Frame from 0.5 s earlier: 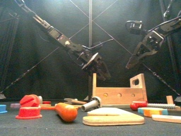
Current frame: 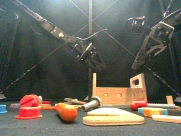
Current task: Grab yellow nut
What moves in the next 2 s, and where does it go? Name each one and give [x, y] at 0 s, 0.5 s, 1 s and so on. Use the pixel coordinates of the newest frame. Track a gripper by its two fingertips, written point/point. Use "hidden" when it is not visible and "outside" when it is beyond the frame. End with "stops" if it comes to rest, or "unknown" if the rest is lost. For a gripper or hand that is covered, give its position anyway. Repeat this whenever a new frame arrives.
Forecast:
yellow nut: [152, 112] [152, 112] [152, 112] [149, 110] [146, 107]
left gripper: [100, 71]/[105, 70] [84, 60]/[86, 59] [67, 71]/[69, 69] [64, 72]/[66, 70] [61, 73]/[63, 71]
right gripper: [135, 70]/[132, 68] [146, 69]/[135, 78] [161, 94]/[140, 97] [158, 103]/[141, 102] [154, 112]/[142, 108]

